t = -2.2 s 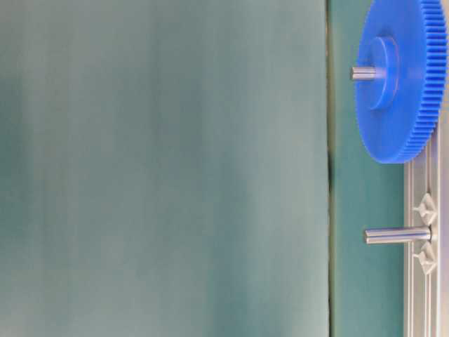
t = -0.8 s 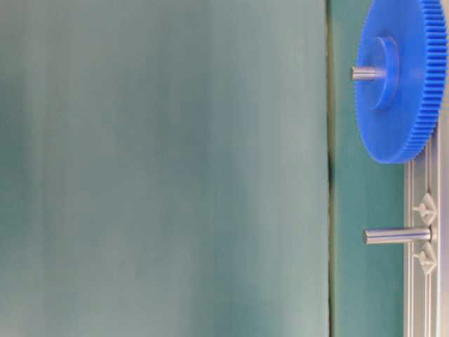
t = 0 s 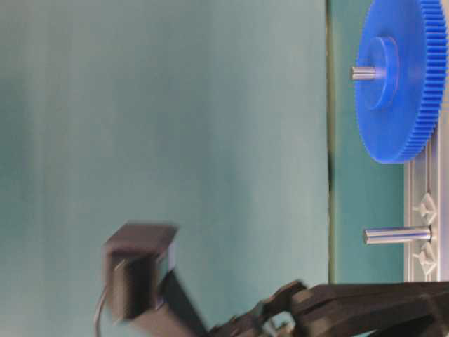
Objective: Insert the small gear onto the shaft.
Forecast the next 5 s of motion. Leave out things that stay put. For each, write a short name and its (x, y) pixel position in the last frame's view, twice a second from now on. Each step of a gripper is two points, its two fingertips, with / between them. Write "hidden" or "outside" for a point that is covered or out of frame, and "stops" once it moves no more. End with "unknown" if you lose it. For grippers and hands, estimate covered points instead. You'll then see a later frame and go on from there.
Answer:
black robot gripper: (448, 298)/(448, 289) (448, 285)/(448, 276) (448, 272)/(448, 264) (448, 267)/(448, 253) (448, 267)/(448, 245) (448, 269)/(448, 243) (448, 275)/(448, 250) (448, 280)/(448, 255) (448, 279)/(448, 254) (448, 269)/(448, 252) (448, 265)/(448, 250)

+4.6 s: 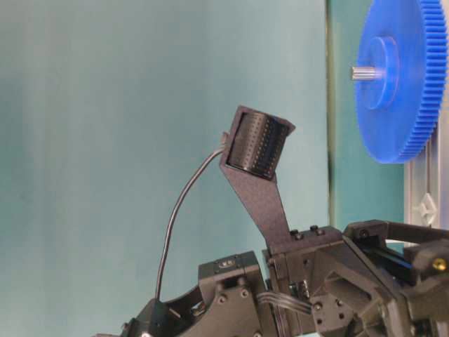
small blue gear: hidden hidden hidden (431, 245) (342, 229) (273, 239) (280, 239) (336, 245) (360, 238) (363, 233) (365, 237)
black robot gripper: (448, 267)/(448, 251) (448, 265)/(448, 250) (448, 263)/(448, 248) (429, 256)/(426, 241) (331, 234)/(314, 219) (265, 242)/(255, 233) (274, 241)/(263, 234) (331, 247)/(319, 240) (357, 239)/(344, 233) (359, 227)/(347, 225) (363, 234)/(350, 231)

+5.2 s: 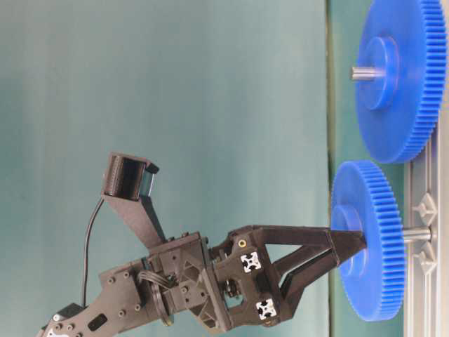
small blue gear: (368, 240) (354, 234) (358, 229) (363, 232) (365, 237) (365, 241) (365, 239) (365, 238) (365, 236) (411, 236) (413, 236)
black robot gripper: (366, 240)/(352, 236) (351, 235)/(338, 229) (357, 225)/(345, 221) (364, 225)/(350, 220) (366, 232)/(351, 226) (365, 240)/(349, 233) (363, 240)/(348, 232) (363, 239)/(348, 231) (363, 235)/(345, 227) (363, 242)/(337, 233) (324, 224)/(300, 218)

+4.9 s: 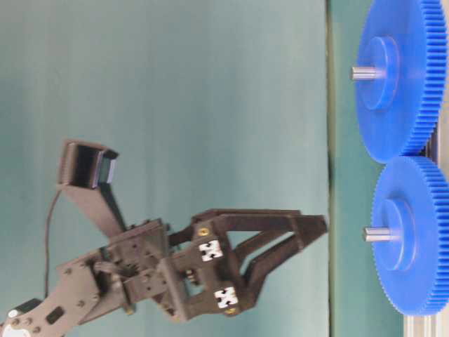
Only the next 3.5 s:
black robot gripper: (327, 224)/(303, 218) (307, 227)/(286, 219) (275, 248)/(260, 238) (247, 261)/(235, 248) (246, 268)/(235, 254) (234, 272)/(226, 258) stops

